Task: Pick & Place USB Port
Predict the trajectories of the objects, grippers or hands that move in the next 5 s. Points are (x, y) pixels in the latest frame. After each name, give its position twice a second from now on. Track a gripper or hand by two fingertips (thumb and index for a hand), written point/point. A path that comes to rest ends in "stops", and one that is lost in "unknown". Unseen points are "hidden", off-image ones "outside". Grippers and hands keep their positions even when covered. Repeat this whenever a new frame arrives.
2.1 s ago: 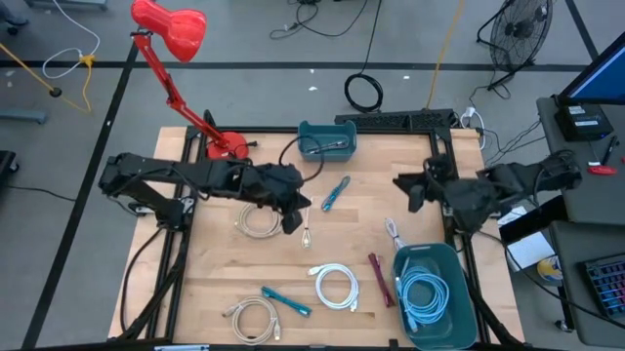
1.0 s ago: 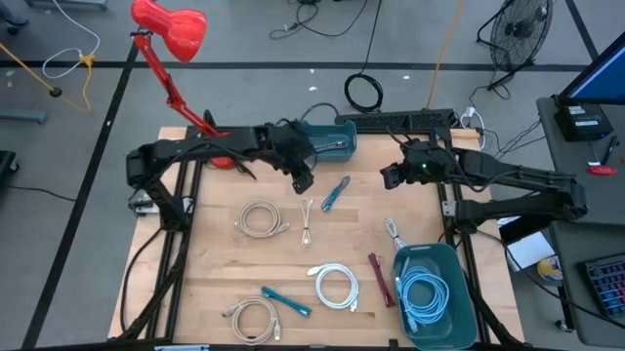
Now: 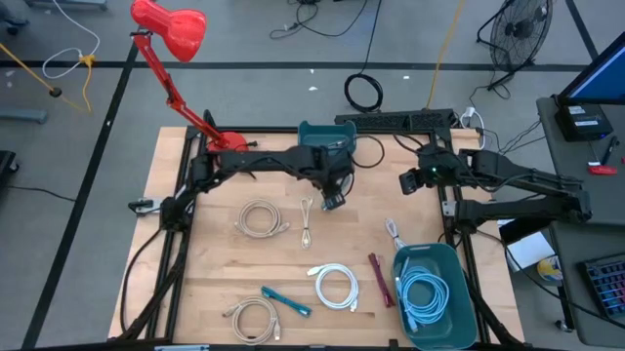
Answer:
teal bundled USB cable: (286, 301) (286, 301) (286, 301) (286, 301) (286, 301) hidden hidden hidden (304, 266) (308, 188) (321, 178)
robot's left gripper: (331, 181)/(335, 190) (330, 177)/(335, 185) (325, 202)/(326, 213) (314, 245)/(312, 257) (296, 278)/(294, 290) (293, 289)/(291, 301) (287, 293)/(284, 305) (282, 292)/(281, 300) (295, 270)/(295, 271) (310, 192)/(310, 193) (324, 182)/(325, 184)
robot's right gripper: (403, 175)/(410, 172) (403, 175)/(410, 173) (405, 176)/(411, 173) (406, 175)/(413, 172) (405, 175)/(412, 172) (406, 173)/(413, 170) (406, 173)/(413, 170) (407, 172)/(413, 169) (399, 176)/(406, 173) (365, 169)/(368, 164) (331, 190)/(331, 180)

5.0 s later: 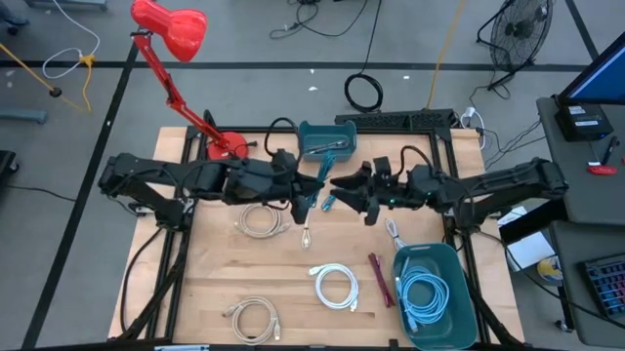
teal bundled USB cable: (321, 178) (327, 184) (331, 184) (333, 183) (335, 175) (333, 152) (332, 129) (331, 112) (330, 123) (330, 142) (330, 143)
robot's left gripper: (324, 182)/(325, 184) (330, 189)/(331, 191) (334, 188)/(335, 189) (335, 189)/(335, 190) (312, 191)/(318, 202) (304, 200)/(310, 210) (304, 186)/(310, 194) (300, 176)/(307, 184) (294, 177)/(301, 185) (291, 180)/(298, 188) (290, 182)/(297, 190)
robot's right gripper: (331, 190)/(331, 180) (331, 187)/(331, 177) (331, 185)/(331, 179) (330, 183)/(331, 181) (336, 173)/(336, 173) (349, 128)/(349, 128) (346, 111)/(346, 111) (326, 105)/(326, 105) (325, 123)/(325, 123) (325, 138)/(325, 138) (325, 135)/(325, 135)

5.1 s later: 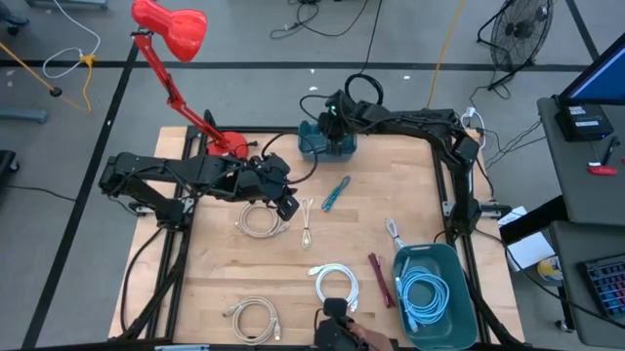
human hand: (349, 332)/(351, 324) (348, 328)/(350, 318) (339, 322)/(349, 313) outside outside outside outside outside outside outside outside
robot's left gripper: (290, 182)/(297, 190) (289, 182)/(296, 190) (287, 183)/(294, 191) (287, 182)/(294, 190) (287, 179)/(294, 187) (289, 194)/(293, 204) (285, 208)/(288, 219) (272, 234)/(273, 246) (259, 247)/(262, 258) stops
robot's right gripper: (323, 132)/(323, 132) (326, 136)/(326, 136) (323, 131)/(324, 128) (324, 131)/(326, 124) (320, 114)/(324, 106) (338, 153)/(340, 145) (339, 211)/(343, 203) (337, 217)/(340, 209) (331, 191)/(333, 180) (332, 185)/(333, 175) (336, 192)/(337, 183)

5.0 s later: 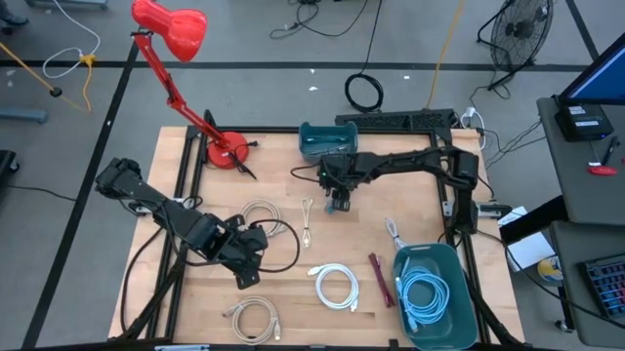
blue bundled USB cable: (338, 195) (344, 200) (344, 200) (341, 200) (329, 192) (313, 182) (298, 172) (306, 128) (323, 131) (330, 142) (331, 147)
robot's left gripper: (256, 250)/(259, 261) (258, 247)/(261, 258) (261, 243)/(264, 254) (259, 246)/(262, 257) (258, 244)/(261, 256) (259, 243)/(262, 254) (259, 243)/(262, 254) (259, 225)/(263, 235) (252, 187)/(258, 194) (248, 177)/(255, 185) (248, 178)/(255, 185)
robot's right gripper: (336, 192)/(337, 183) (333, 189)/(340, 182) (346, 197)/(357, 197) (337, 200)/(348, 201) (340, 200)/(347, 200) (330, 198)/(331, 198) (298, 175)/(299, 175) (317, 112)/(318, 111) (335, 123)/(335, 122) (336, 148)/(336, 147) (340, 151)/(340, 150)

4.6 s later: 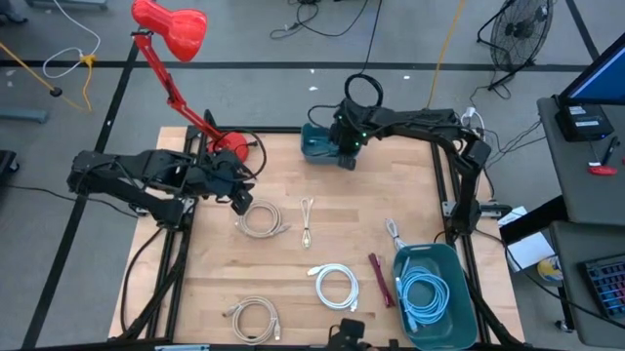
beige coiled cable: (261, 218) (261, 218) (261, 218) (261, 218) (261, 218) (261, 218) (261, 218) (259, 216) (256, 212) (253, 208) (251, 207)
robot's left gripper: (248, 177)/(255, 185) (248, 178)/(255, 185) (248, 177)/(255, 185) (249, 171)/(256, 178) (251, 186)/(256, 195) (250, 209)/(252, 219) (244, 224)/(243, 235) (257, 237)/(253, 246) (261, 228)/(258, 237) (251, 224)/(248, 233) (256, 217)/(253, 227)
robot's right gripper: (338, 151)/(338, 150) (340, 151)/(341, 150) (339, 154)/(341, 147) (314, 129)/(318, 120) (318, 169)/(322, 161) (329, 221)/(333, 213) (327, 236)/(332, 228) (323, 237)/(327, 230) (324, 243)/(328, 236) (324, 244)/(328, 236) (322, 239)/(326, 231)

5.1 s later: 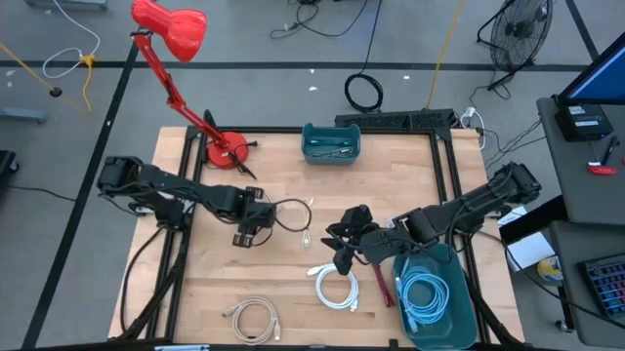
beige coiled cable: (251, 207) (250, 206) (250, 206) (249, 206) (249, 207) (249, 208) (260, 209) (270, 210) (264, 197) (253, 196) (270, 199)
robot's left gripper: (257, 216)/(255, 226) (255, 218)/(253, 227) (250, 220)/(247, 229) (250, 220)/(248, 229) (254, 223)/(252, 232) (245, 224)/(244, 232) (250, 227)/(250, 229) (270, 230)/(270, 233) (271, 225)/(271, 228) (229, 218)/(226, 221) (278, 229)/(276, 232)
robot's right gripper: (322, 239)/(326, 231) (322, 240)/(327, 233) (322, 240)/(327, 232) (321, 239)/(325, 232) (321, 239)/(325, 232) (321, 239)/(325, 231) (319, 239)/(323, 231) (323, 238)/(328, 232) (318, 232)/(323, 226) (312, 185)/(316, 178) (304, 187)/(310, 178)

